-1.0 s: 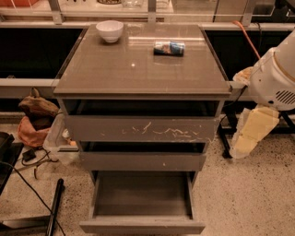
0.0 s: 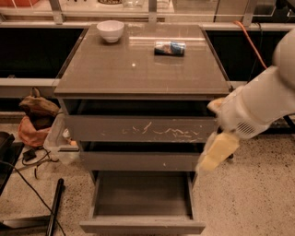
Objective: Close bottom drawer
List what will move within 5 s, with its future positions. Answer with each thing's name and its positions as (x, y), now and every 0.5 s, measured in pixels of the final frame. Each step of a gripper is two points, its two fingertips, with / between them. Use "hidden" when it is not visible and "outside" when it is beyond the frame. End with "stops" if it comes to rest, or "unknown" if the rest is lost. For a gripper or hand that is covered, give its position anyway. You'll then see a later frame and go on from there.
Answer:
robot gripper with yellow fingers: (208, 106)/(200, 170) (189, 131)/(178, 187) (189, 128)/(177, 184) (173, 150)/(160, 203) (160, 174)/(144, 219) (157, 183)/(137, 225) (151, 195)/(132, 231) (145, 210)/(129, 234) (142, 226)/(128, 234) (141, 227)/(127, 234) (138, 228)/(125, 234)

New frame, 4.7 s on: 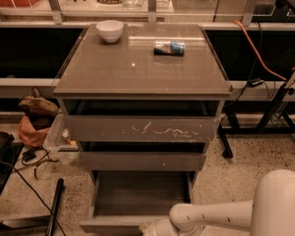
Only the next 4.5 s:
grey bottom drawer: (142, 203) (142, 203) (142, 203) (142, 198) (143, 191) (143, 190) (143, 187) (143, 181) (143, 176) (143, 168)
robot gripper with yellow fingers: (140, 227)/(126, 234) (137, 228)/(124, 234) (133, 230)/(122, 234) (136, 223)/(125, 234) (141, 214)/(127, 234) (140, 213)/(126, 234) (142, 207)/(128, 234) (145, 200)/(131, 230) (148, 192)/(134, 227) (150, 185)/(136, 218)

